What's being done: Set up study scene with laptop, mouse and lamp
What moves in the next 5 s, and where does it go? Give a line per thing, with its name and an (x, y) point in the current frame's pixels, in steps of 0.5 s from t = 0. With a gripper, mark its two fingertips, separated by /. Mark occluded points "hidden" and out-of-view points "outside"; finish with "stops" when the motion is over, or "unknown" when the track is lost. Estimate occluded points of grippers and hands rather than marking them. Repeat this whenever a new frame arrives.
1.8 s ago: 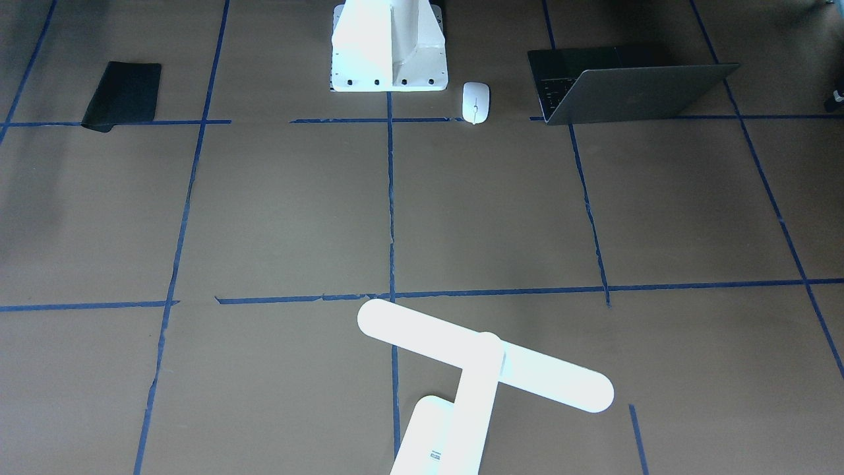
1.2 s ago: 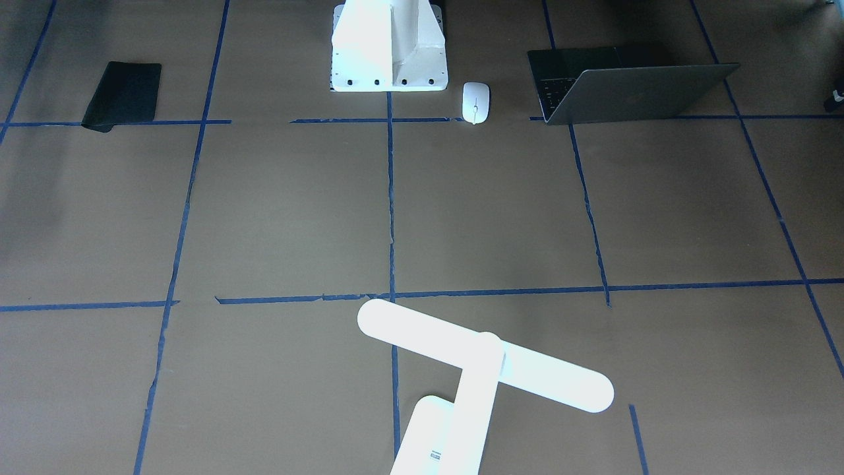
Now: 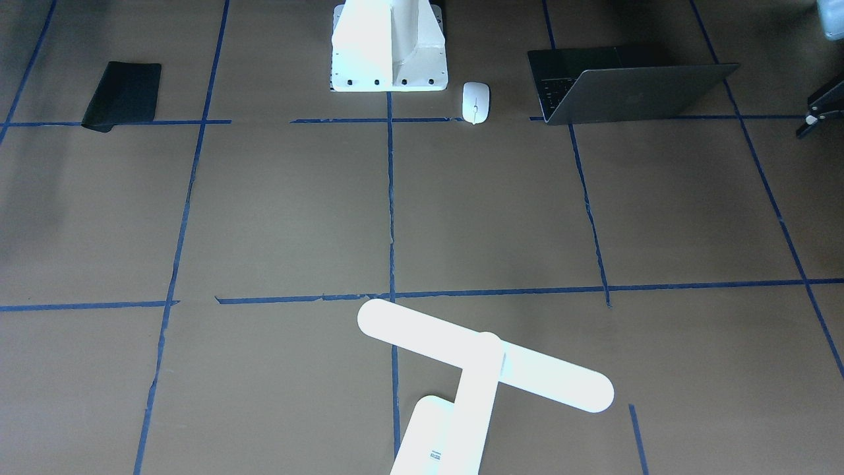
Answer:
grey laptop: (625, 86) (625, 86) (625, 86) (625, 83) (625, 79) (626, 108) (627, 137) (602, 172) (560, 210) (518, 249) (499, 265)
robot's left gripper: outside/(800, 137) (734, 145)/(699, 105) (664, 101)/(647, 57) (641, 86)/(632, 47) (631, 73)/(629, 66) (630, 80)/(629, 77) (636, 118)/(635, 115) (609, 173)/(609, 170) (551, 258)/(550, 255) (500, 298)/(499, 295) (501, 310)/(497, 293)

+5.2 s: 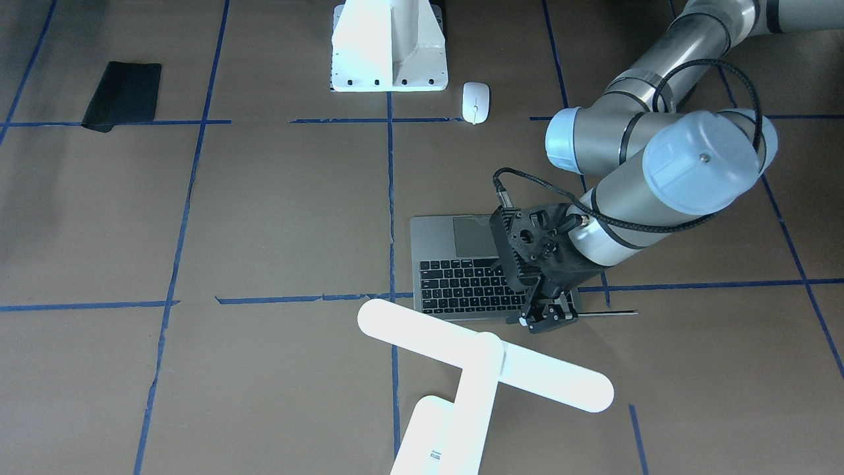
robot's left gripper: (510, 319)/(497, 275) (568, 280)/(545, 227) (655, 254)/(620, 208) (791, 233)/(741, 204) outside/(827, 181) outside/(826, 167) outside/(825, 166) outside/(825, 165) stops
robot's right gripper: outside outside outside outside outside (47, 120)/(3, 124) (77, 116)/(35, 118) (92, 115)/(50, 115) (93, 112)/(51, 112) (101, 110)/(64, 112) (95, 114)/(76, 115)

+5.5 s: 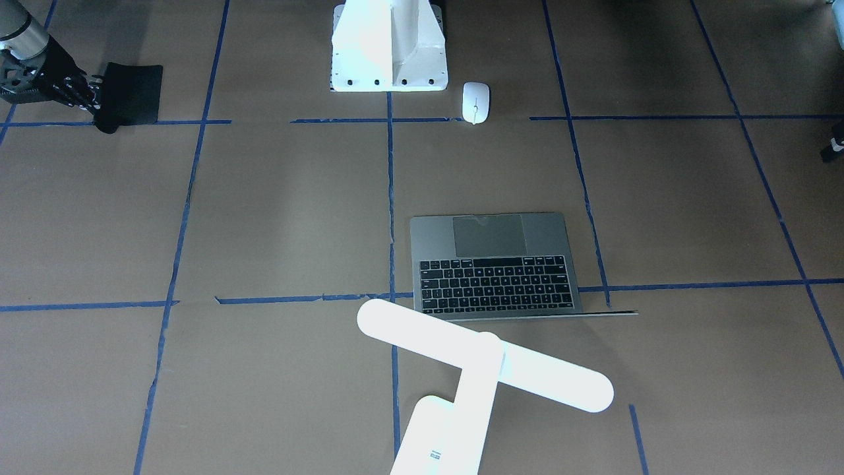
black mouse pad: (129, 96) (158, 109) (225, 155) (300, 216) (345, 262) (357, 283) stops
robot's left gripper: outside/(823, 159) outside/(823, 158) outside/(822, 158) outside/(822, 158) outside/(822, 158) outside/(819, 160) (814, 190)/(762, 171) (719, 177)/(669, 161) (645, 138)/(598, 128) (565, 114)/(523, 109) (511, 93)/(472, 88)
robot's right gripper: (96, 114)/(95, 114) (127, 124)/(126, 124) (190, 164)/(189, 164) (269, 225)/(267, 225) (325, 289)/(324, 289) (339, 298)/(324, 298) (297, 299)/(249, 304) (187, 288)/(130, 299) (14, 209)/outside outside outside

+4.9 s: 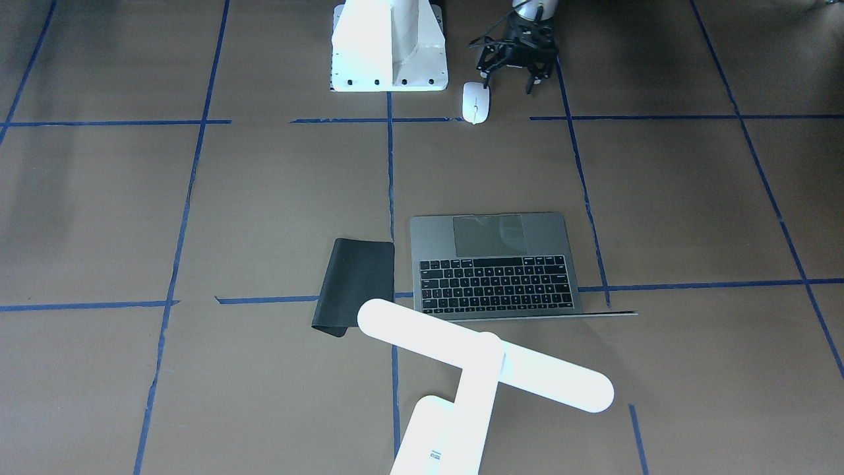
white computer mouse: (475, 102) (475, 102) (468, 107) (449, 122) (429, 137) (404, 177) (375, 231) (347, 285) stops
robot's left gripper: (523, 95)/(483, 90) (496, 96)/(458, 92) (488, 99)/(453, 95) (479, 100)/(454, 97) (448, 123)/(420, 117) (408, 181)/(378, 177) (364, 259)/(332, 256) (361, 278)/(329, 274) (371, 273)/(323, 265) (433, 229)/(387, 219) (523, 188)/(476, 178)

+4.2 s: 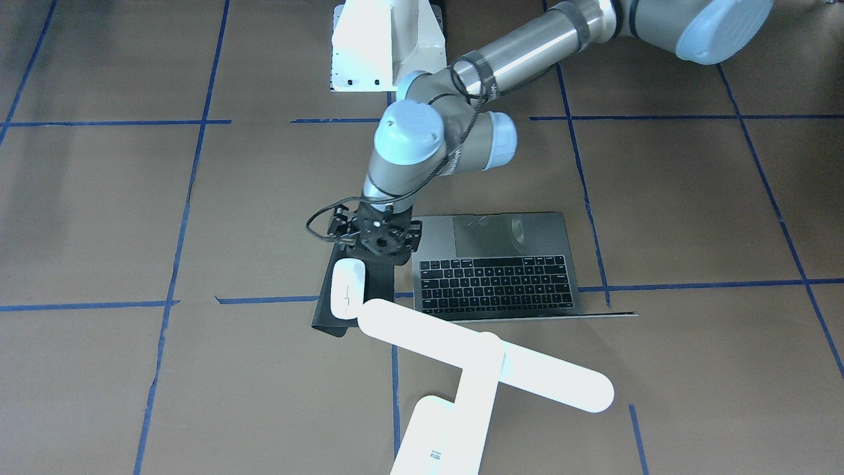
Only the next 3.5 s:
robot's left gripper: (388, 260)/(341, 251) (466, 210)/(420, 200) (572, 185)/(524, 174) (742, 174)/(689, 164) outside/(801, 128) outside/(837, 110) outside outside

